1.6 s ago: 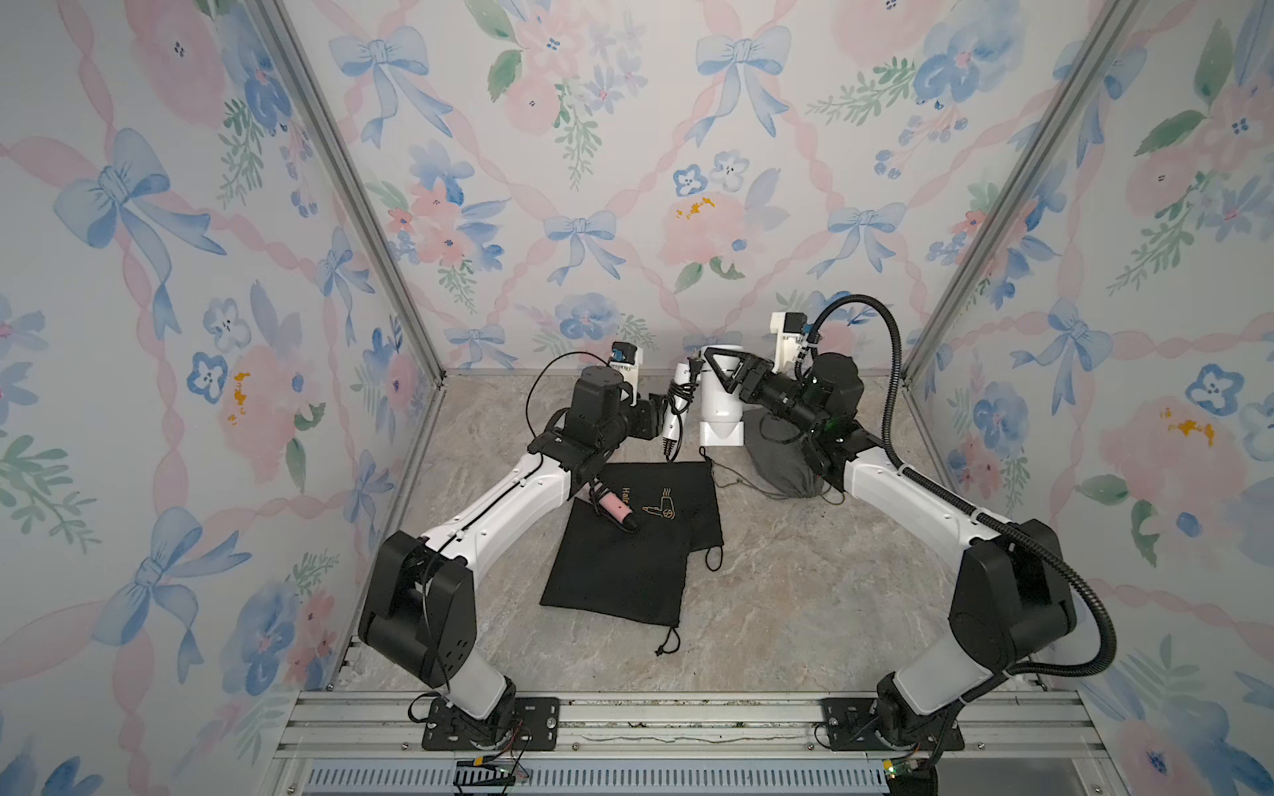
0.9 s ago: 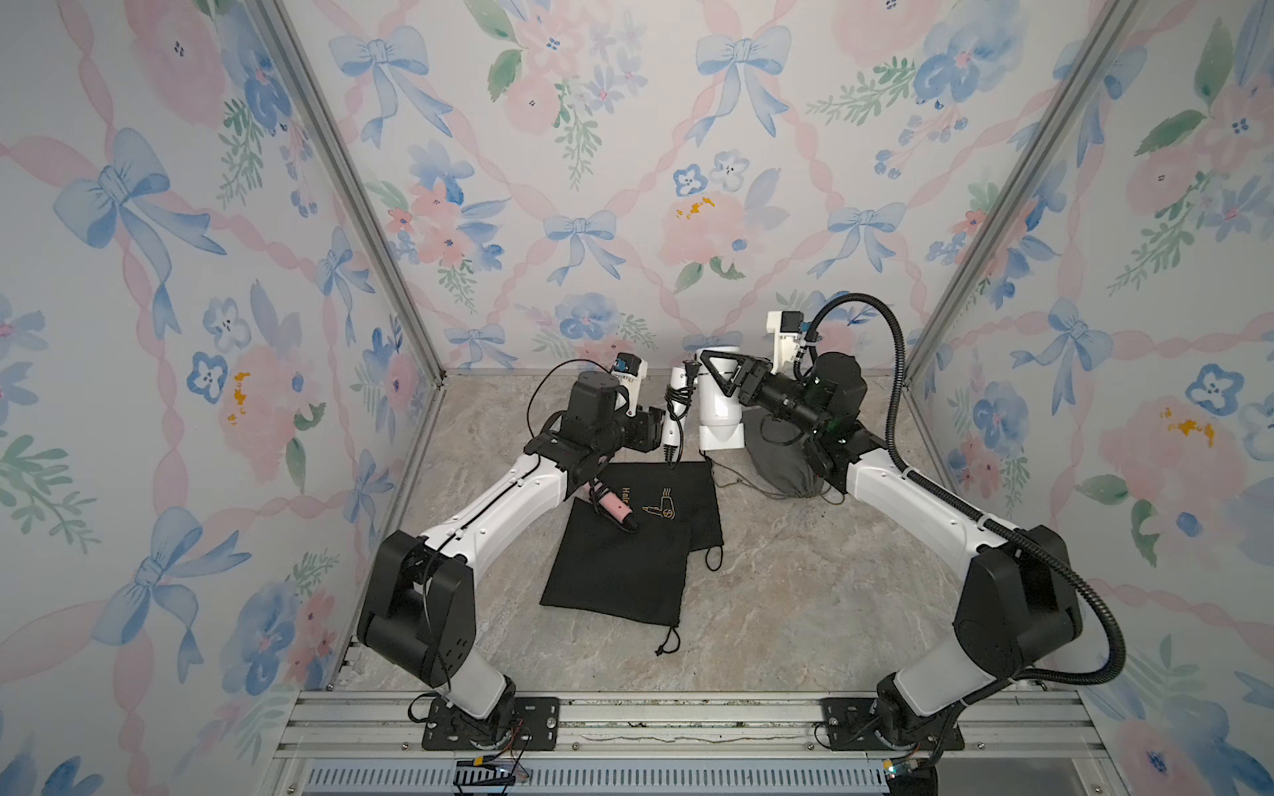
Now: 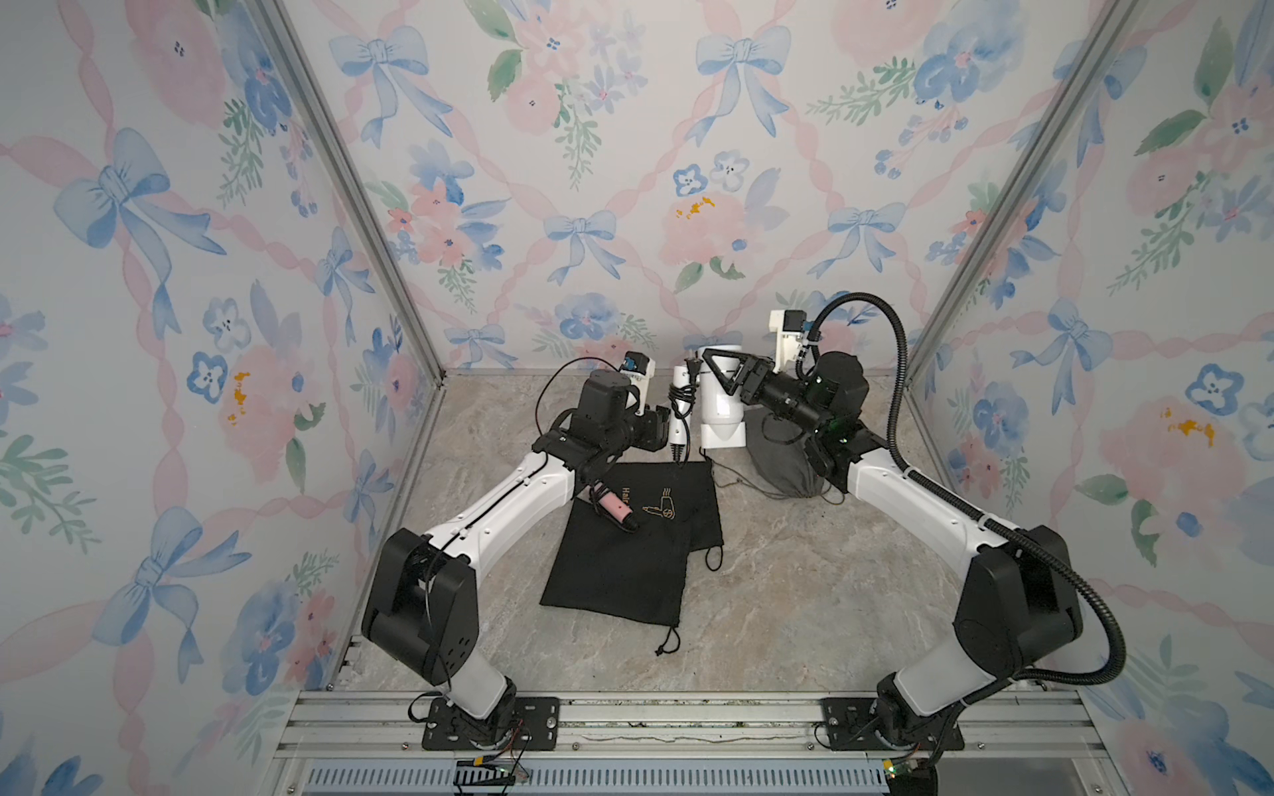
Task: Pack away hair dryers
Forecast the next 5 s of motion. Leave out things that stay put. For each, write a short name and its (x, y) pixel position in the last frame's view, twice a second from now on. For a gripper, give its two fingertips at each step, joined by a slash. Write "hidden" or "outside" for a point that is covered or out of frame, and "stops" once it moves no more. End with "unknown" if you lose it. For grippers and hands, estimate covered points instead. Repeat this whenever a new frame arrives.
white hair dryer: (711, 400) (711, 400) (711, 400) (711, 400) (712, 401) (712, 402) (711, 401) (710, 398) (707, 396) (699, 400) (675, 414)
right gripper: (703, 352)/(727, 390) (703, 352)/(727, 390) (703, 352)/(727, 390) (703, 352)/(727, 390) (705, 351)/(729, 390) (706, 350)/(730, 390) (705, 349)/(729, 389) (704, 344)/(728, 386) (701, 342)/(727, 384) (697, 346)/(723, 386) (733, 362)/(757, 400)

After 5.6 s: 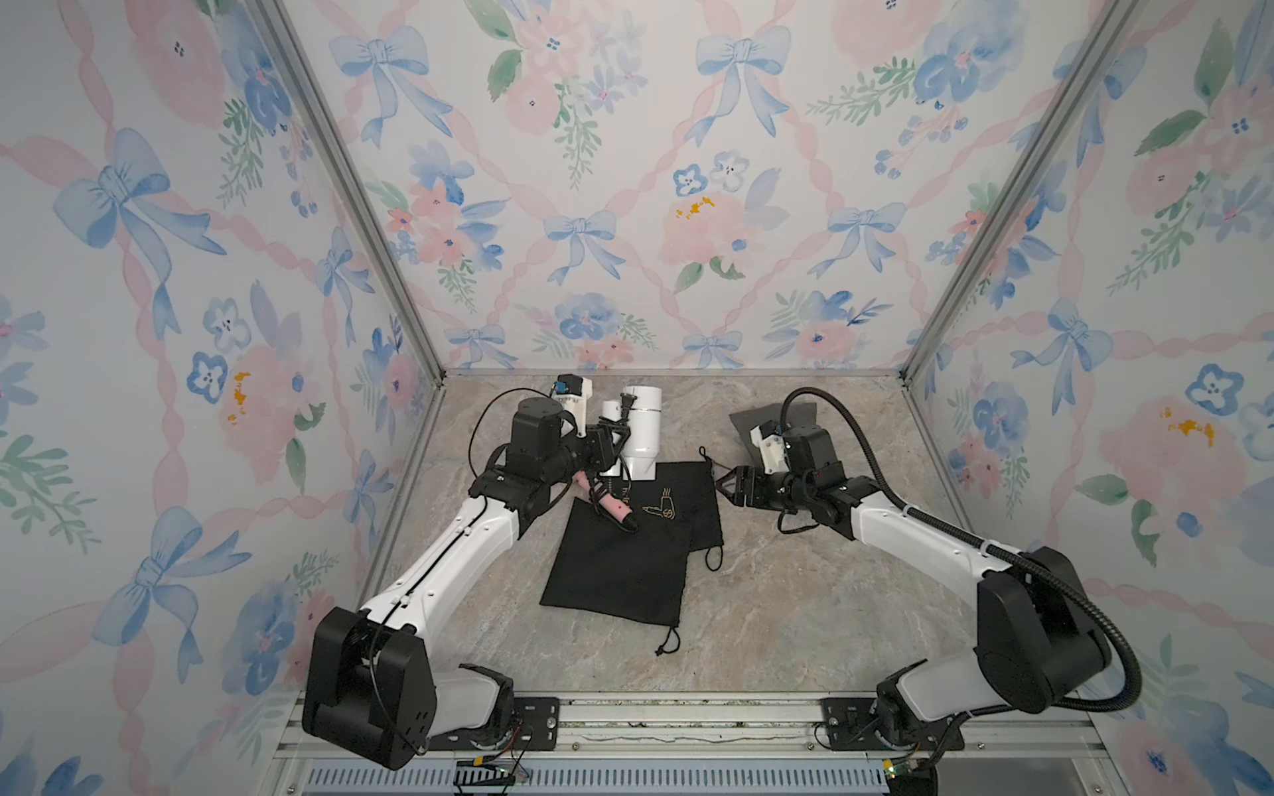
white hair dryer: (633, 432) (621, 447) (612, 456) (608, 455) (606, 454) (603, 454) stops
plain black drawstring bag: (621, 563) (621, 563) (621, 563) (626, 564) (647, 567) (689, 541) (691, 424) (719, 458) stops
left gripper: (629, 430)/(623, 448) (615, 445)/(611, 463) (606, 454)/(602, 472) (604, 453)/(600, 471) (602, 452)/(598, 470) (599, 450)/(595, 468) stops
right gripper: (717, 478)/(729, 501) (697, 505)/(705, 530) (681, 520)/(687, 545) (681, 518)/(686, 540) (704, 519)/(707, 534) (705, 490)/(709, 501) (733, 400)/(736, 412) (723, 468)/(733, 488) (738, 500)/(743, 524) (744, 495)/(747, 518) (723, 500)/(730, 520)

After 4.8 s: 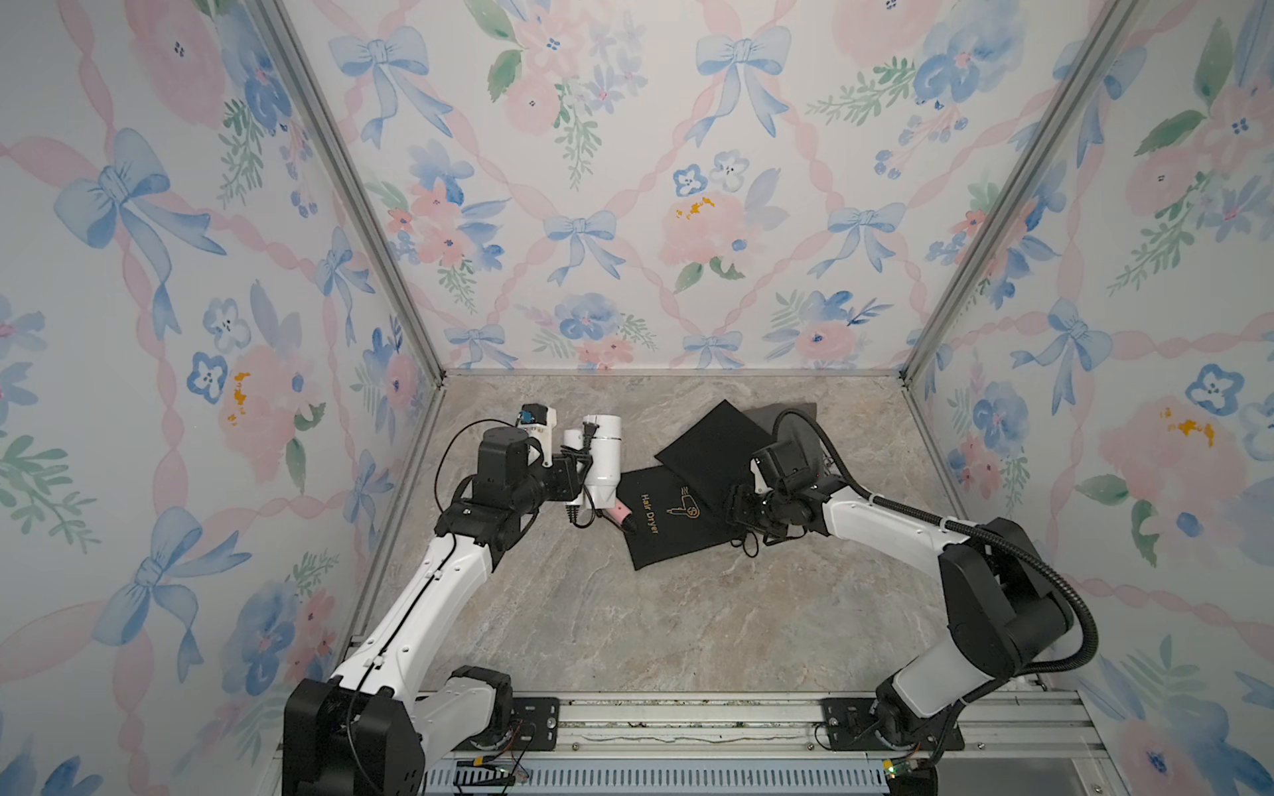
plain black drawstring bag: (719, 460) (713, 458) (700, 461) (694, 471) (695, 480) (695, 481) (692, 476) (681, 456) stops
right gripper: (731, 499)/(736, 521) (712, 501)/(719, 517) (693, 490)/(700, 503) (703, 493)/(710, 512) (721, 513)/(730, 536) (707, 533)/(721, 552) (689, 529)/(702, 544) (659, 483)/(668, 494) (658, 484)/(667, 495) (664, 496)/(676, 510) (661, 507)/(674, 521)

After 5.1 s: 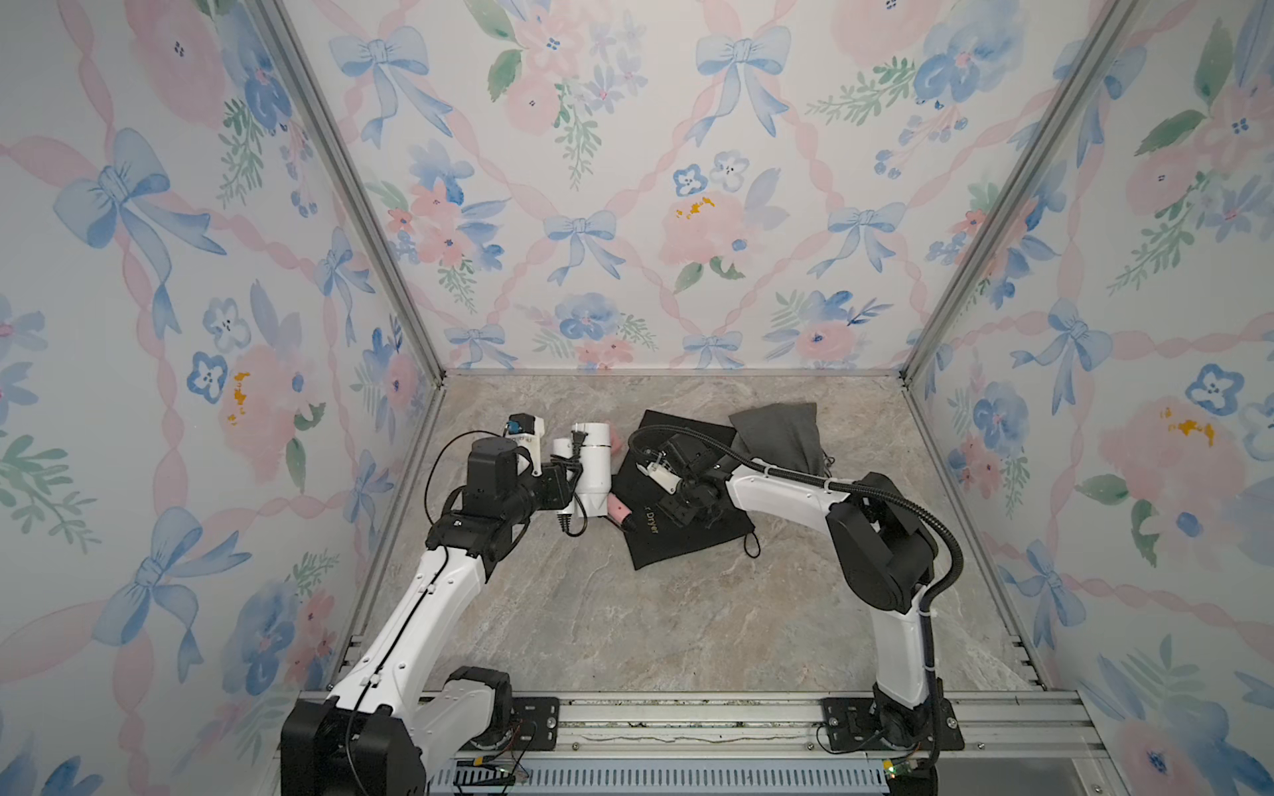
white hair dryer: (585, 470) (585, 472) (591, 482) (625, 513) (635, 525) (637, 511) (639, 501) (639, 497) (636, 493) (633, 489) (631, 484)
left gripper: (581, 466)/(577, 484) (581, 468)/(577, 486) (587, 478)/(583, 496) (623, 505)/(617, 523) (635, 515)/(627, 533) (637, 501)/(629, 519) (641, 494)/(633, 511) (641, 488)/(635, 505) (640, 483)/(634, 500) (638, 478)/(632, 496) (636, 472)/(630, 490)
right gripper: (659, 509)/(673, 523) (663, 505)/(673, 515) (675, 478)/(683, 486) (683, 456)/(689, 464) (681, 458)/(687, 466) (675, 466)/(681, 474) (675, 444)/(681, 452) (671, 448)/(677, 456) (666, 449)/(672, 457) stops

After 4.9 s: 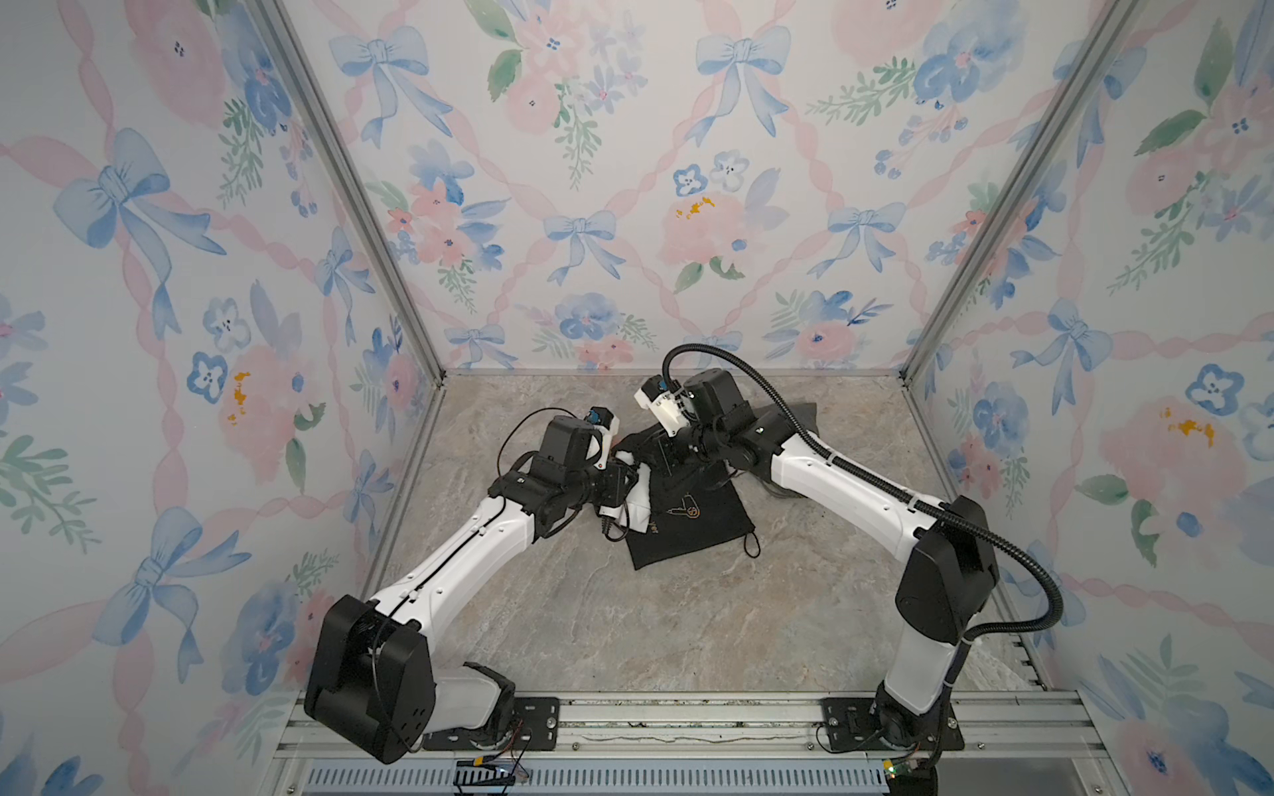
white hair dryer: (631, 486) (628, 478) (631, 475) (645, 482) (660, 488) (658, 497) (659, 504) (668, 505) (677, 505) (679, 498) (676, 492)
plain black drawstring bag: (669, 460) (662, 457) (663, 455) (675, 452) (688, 460) (686, 469) (685, 473) (692, 472) (699, 472) (705, 466) (707, 462)
left gripper: (637, 474)/(631, 492) (631, 466)/(626, 484) (631, 461)/(627, 479) (643, 464)/(639, 482) (660, 472)/(656, 490) (655, 483)/(651, 501) (646, 490)/(642, 508) (639, 490)/(636, 511) (631, 490)/(629, 513) (631, 495)/(629, 517) (637, 487)/(635, 508)
right gripper: (657, 452)/(663, 460) (658, 457)/(664, 465) (665, 462)/(670, 470) (681, 470)/(687, 478) (697, 473)/(703, 481) (695, 477)/(701, 485) (692, 477)/(698, 485) (697, 469)/(701, 477) (701, 462)/(705, 470) (703, 451)/(707, 459) (705, 443)/(709, 451)

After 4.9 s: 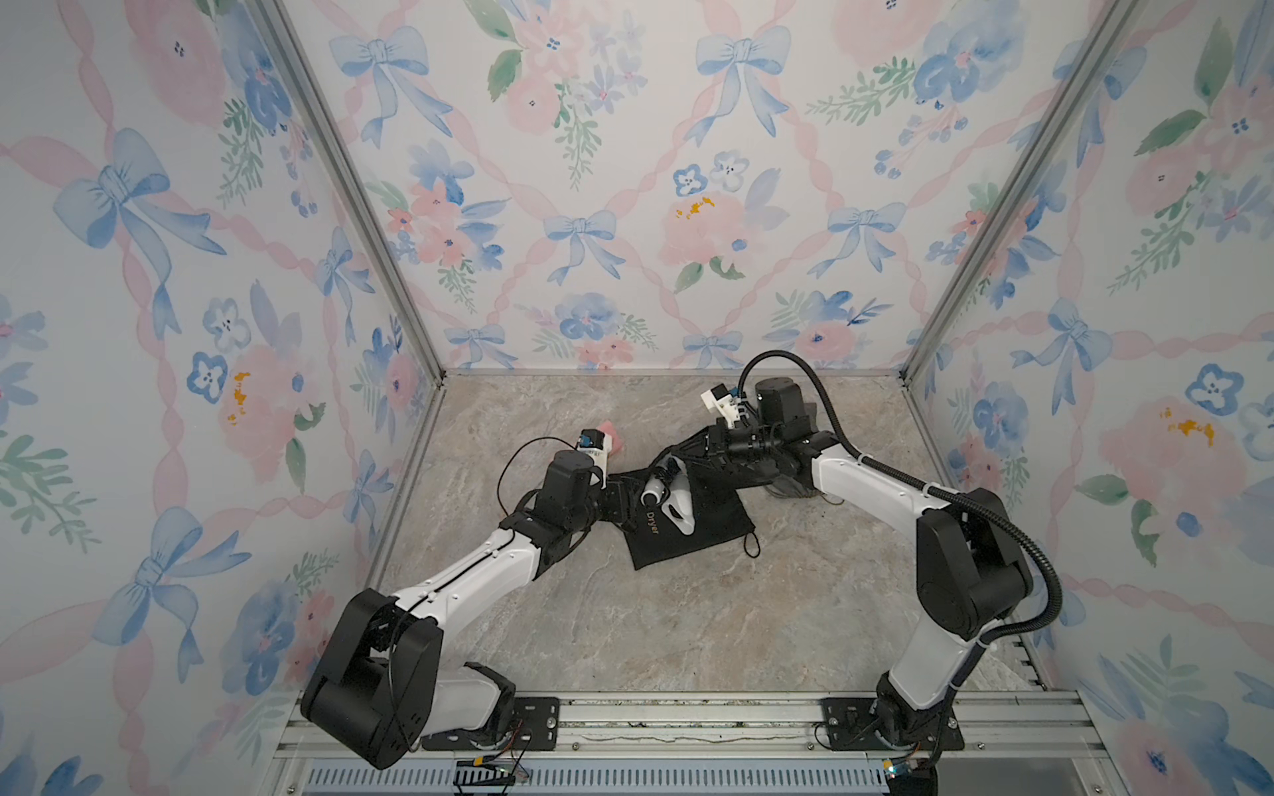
white hair dryer: (675, 494) (681, 484) (687, 470) (692, 453) (692, 427) (695, 452) hidden hidden hidden hidden hidden
plain black drawstring bag: (707, 464) (711, 458) (704, 455) (697, 447) (693, 421) (693, 452) (685, 488) (680, 503) stops
left gripper: (633, 492)/(631, 515) (655, 468)/(653, 480) (664, 451)/(663, 461) (669, 430)/(669, 438) (663, 401)/(663, 409) (673, 439)/(673, 447) (670, 496)/(670, 505) (662, 531)/(658, 549) (663, 557)/(656, 583) (673, 572)/(663, 598) (677, 580)/(666, 606)
right gripper: (705, 446)/(709, 454) (705, 432)/(709, 440) (713, 420)/(718, 428) (721, 402)/(725, 410) (721, 372)/(725, 380) (721, 414)/(725, 422) (722, 476)/(726, 486) (721, 500)/(731, 519) (735, 513)/(747, 539) (749, 518)/(759, 544) (756, 520)/(765, 547)

